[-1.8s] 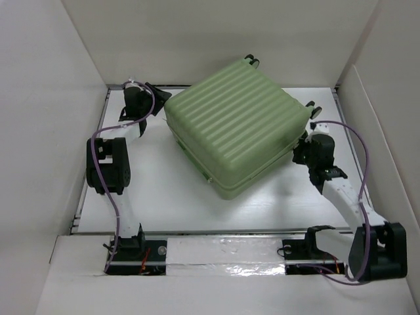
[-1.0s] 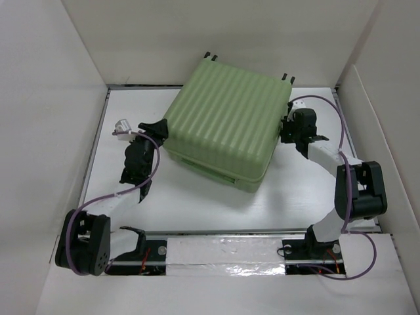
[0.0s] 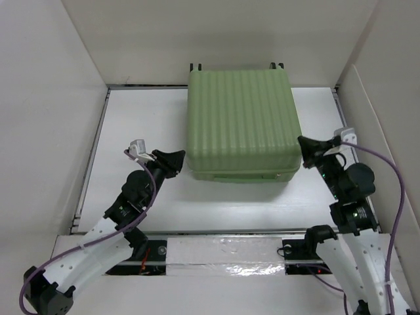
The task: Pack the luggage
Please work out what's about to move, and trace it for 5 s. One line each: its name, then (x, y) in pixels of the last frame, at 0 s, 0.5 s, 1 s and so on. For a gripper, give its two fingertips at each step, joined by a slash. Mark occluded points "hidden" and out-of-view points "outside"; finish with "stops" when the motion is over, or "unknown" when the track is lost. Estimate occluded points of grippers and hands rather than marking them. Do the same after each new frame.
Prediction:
robot's left gripper: (178, 152)/(183, 151) (178, 166)/(183, 164) (181, 165)/(186, 163) (187, 168)/(191, 167) (188, 169)/(192, 167) (188, 169)/(192, 168) (188, 169)/(192, 168) (188, 169)/(193, 168) (189, 169)/(193, 168) (190, 169)/(194, 168) (202, 166)/(206, 165)
robot's right gripper: (298, 136)/(298, 136) (271, 181)/(280, 180) (271, 178)/(278, 178) (276, 176)/(276, 176) (251, 179)/(251, 179) (279, 174)/(288, 174) (273, 172)/(281, 171) (274, 171)/(277, 170) (277, 169)/(277, 169) (273, 171)/(273, 171) (239, 183)/(239, 183)

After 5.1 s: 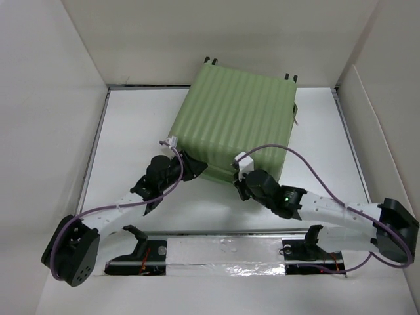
green hard-shell suitcase: (236, 125) (235, 126) (234, 126) (235, 125) (238, 125) (234, 124) (224, 123) (217, 123) stops
robot's left gripper: (203, 165)/(207, 164) (185, 159)/(192, 158) (187, 169)/(194, 167) (192, 170)/(200, 168) (197, 166)/(203, 165) (198, 169)/(204, 168) (215, 187)/(218, 188) (227, 190)/(229, 190) (180, 165)/(182, 164) (161, 157)/(165, 154) (139, 145)/(141, 142)
robot's right gripper: (232, 184)/(232, 184) (244, 176)/(244, 176) (235, 188)/(243, 181) (244, 183)/(254, 178) (313, 140)/(313, 141) (292, 133)/(300, 133) (273, 114)/(282, 113) (273, 114)/(287, 112) (252, 163)/(257, 159) (241, 176)/(253, 170) (239, 168)/(247, 166)

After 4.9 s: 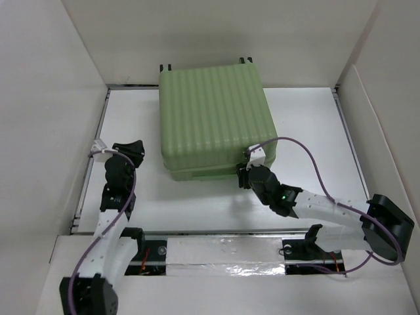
green hard-shell suitcase: (216, 123) (220, 121) (231, 123) (240, 123) (249, 135) (253, 140) (254, 140) (244, 141) (223, 129) (218, 124) (237, 126)
robot's left gripper: (138, 145)/(140, 141) (166, 146)/(168, 143) (187, 149)/(191, 147) (190, 148)/(194, 146) (178, 146)/(190, 138) (169, 107)/(179, 94) (187, 103)/(192, 91) (183, 105)/(184, 95) (152, 135)/(153, 126) (146, 129)/(150, 119) (161, 139)/(165, 130)
robot's right gripper: (238, 169)/(248, 166) (251, 164)/(251, 164) (216, 185)/(216, 185) (204, 187)/(204, 187) (223, 200)/(223, 200) (236, 213)/(236, 213) (234, 213)/(234, 213) (237, 213)/(237, 213) (268, 169)/(268, 169) (254, 188)/(254, 188) (223, 178)/(223, 178)

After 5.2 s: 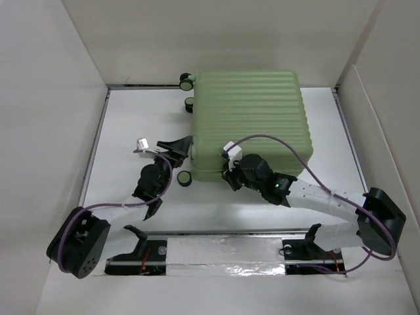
green hard-shell suitcase: (249, 126) (268, 123) (274, 128) (274, 128) (274, 128) (274, 128) (253, 130) (236, 114) (235, 117) (246, 110) (254, 108)
robot's left gripper: (185, 144)/(190, 137) (214, 152)/(225, 150) (188, 136)/(201, 130) (187, 106)/(197, 101) (197, 107)/(208, 103) (200, 104)/(208, 102) (175, 123)/(184, 120) (207, 162)/(208, 162) (239, 170)/(245, 173) (264, 163)/(270, 165) (263, 157)/(276, 162)
robot's right gripper: (222, 174)/(222, 174) (228, 181)/(228, 181) (248, 190)/(248, 190) (250, 191)/(250, 191) (249, 192)/(249, 192) (249, 191)/(249, 191) (249, 194)/(249, 194) (257, 173)/(257, 173) (253, 180)/(253, 180) (265, 171)/(265, 171) (255, 162)/(255, 162)

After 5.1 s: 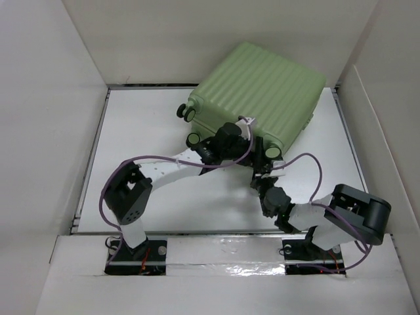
green hard-shell suitcase: (255, 108) (255, 112) (255, 112) (256, 112) (257, 112) (255, 110) (260, 116) (259, 116) stops
robot's left gripper: (255, 159)/(270, 163) (192, 146)/(208, 146) (169, 127)/(188, 122) (179, 125)/(194, 125) (199, 137)/(213, 139) (248, 170)/(249, 170) (272, 158)/(274, 160) (299, 153)/(301, 155) (215, 121)/(229, 122) (163, 130)/(183, 130) (173, 127)/(192, 130)
robot's right gripper: (252, 164)/(252, 164) (255, 173)/(255, 173) (256, 175)/(256, 175) (257, 174)/(257, 174) (266, 172)/(266, 172) (255, 169)/(255, 169) (271, 175)/(271, 175) (260, 173)/(260, 173) (251, 170)/(251, 170) stops

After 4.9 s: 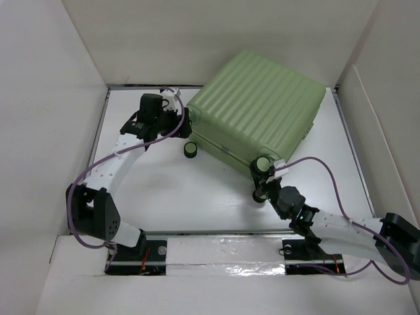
green hard-shell suitcase: (256, 114) (256, 114) (258, 114) (264, 113) (264, 122) (264, 126) (264, 129) stops
robot's left gripper: (172, 128)/(191, 131) (178, 119)/(194, 123) (189, 124)/(200, 128) (217, 141)/(228, 143) (225, 155)/(235, 155) (217, 161)/(227, 161) (218, 166)/(227, 166) (222, 168)/(229, 167) (223, 170)/(229, 168) (221, 170)/(227, 168) (218, 167)/(224, 165)
robot's right gripper: (251, 171)/(251, 171) (251, 171)/(251, 171) (256, 171)/(256, 171) (246, 159)/(246, 159) (211, 163)/(211, 163) (190, 177)/(200, 169) (205, 184)/(220, 172) (209, 178)/(227, 165) (200, 175)/(217, 164) (201, 173)/(222, 162) (204, 169)/(217, 162)

